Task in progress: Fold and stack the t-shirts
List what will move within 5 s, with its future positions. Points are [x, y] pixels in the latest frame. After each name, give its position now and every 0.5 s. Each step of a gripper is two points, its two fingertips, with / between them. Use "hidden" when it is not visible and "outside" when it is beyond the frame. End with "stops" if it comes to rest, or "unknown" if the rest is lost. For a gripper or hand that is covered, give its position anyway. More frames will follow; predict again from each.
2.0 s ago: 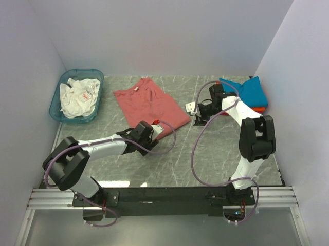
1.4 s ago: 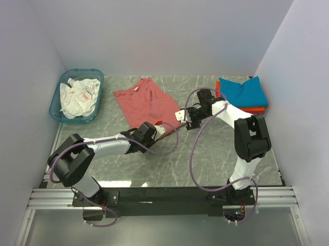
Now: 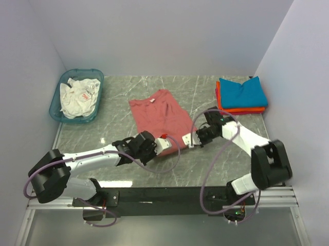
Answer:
salmon pink t-shirt: [163, 122] [171, 134] [170, 126] [167, 119] [165, 113] [163, 110] [161, 108] [161, 107] stops
robot's left gripper: [153, 157]/[153, 157] [158, 170]/[158, 171] [146, 128]/[147, 128] [142, 117]/[142, 118] [139, 108]/[139, 108] [135, 105]/[135, 105] [135, 101]/[135, 101] [133, 98]/[133, 98] [133, 96]/[133, 96] [120, 86]/[135, 91] [119, 89]/[133, 86]
robot's right gripper: [196, 141]/[196, 141] [204, 156]/[204, 156] [185, 112]/[185, 112] [180, 103]/[180, 103] [178, 94]/[178, 94] [173, 91]/[173, 91] [173, 87]/[173, 87] [173, 86]/[173, 86] [173, 85]/[173, 85] [171, 84]/[179, 78] [184, 89]/[193, 87]

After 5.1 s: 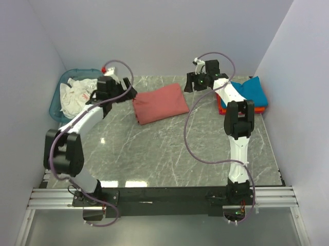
salmon pink t-shirt: [160, 104] [160, 104] [161, 107] [163, 119] [163, 122] [163, 122] [163, 122] [161, 121] [161, 120] [161, 120] [158, 121]
robot's left gripper: [123, 96]/[136, 92] [132, 117]/[143, 111] [140, 121]/[143, 118] [142, 135]/[143, 133] [132, 126]/[141, 121] [134, 117]/[139, 113] [135, 117]/[135, 117] [130, 114]/[134, 111] [107, 92]/[121, 88] [96, 120]/[112, 116] [95, 121]/[111, 118]
robot's right gripper: [184, 91]/[192, 89] [179, 99]/[188, 101] [179, 106]/[182, 107] [185, 123]/[186, 124] [186, 117]/[192, 119] [184, 117]/[190, 119] [186, 119]/[187, 120] [185, 120]/[188, 121] [182, 117]/[189, 119] [174, 116]/[182, 117] [173, 118]/[173, 118]

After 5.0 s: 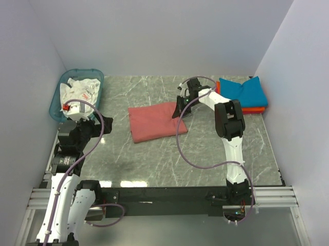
salmon pink t-shirt: [157, 121] [170, 119] [188, 106] [204, 96] [214, 91] [220, 88] [226, 86] [229, 85] [231, 85] [234, 85] [238, 87]
robot's right gripper: [173, 118]/[173, 118] [187, 113]/[187, 113] [203, 95]/[203, 95] [216, 83]/[216, 83] [223, 78]/[223, 78] [230, 75]/[230, 75] [237, 71]/[237, 71] [240, 70]/[240, 70] [244, 70]/[244, 70] [251, 69]/[251, 69] [250, 72]/[250, 72]

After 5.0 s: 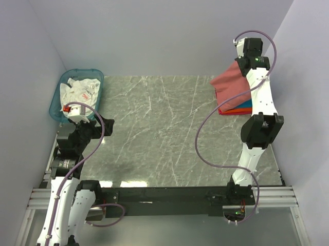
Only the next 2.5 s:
salmon pink t-shirt: [238, 87] [242, 88] [244, 91] stops
robot's right gripper: [250, 72]/[250, 72] [259, 73]/[259, 73] [262, 78]/[262, 78] [256, 78]/[268, 73] [226, 76]/[239, 71] [221, 102]/[237, 98]

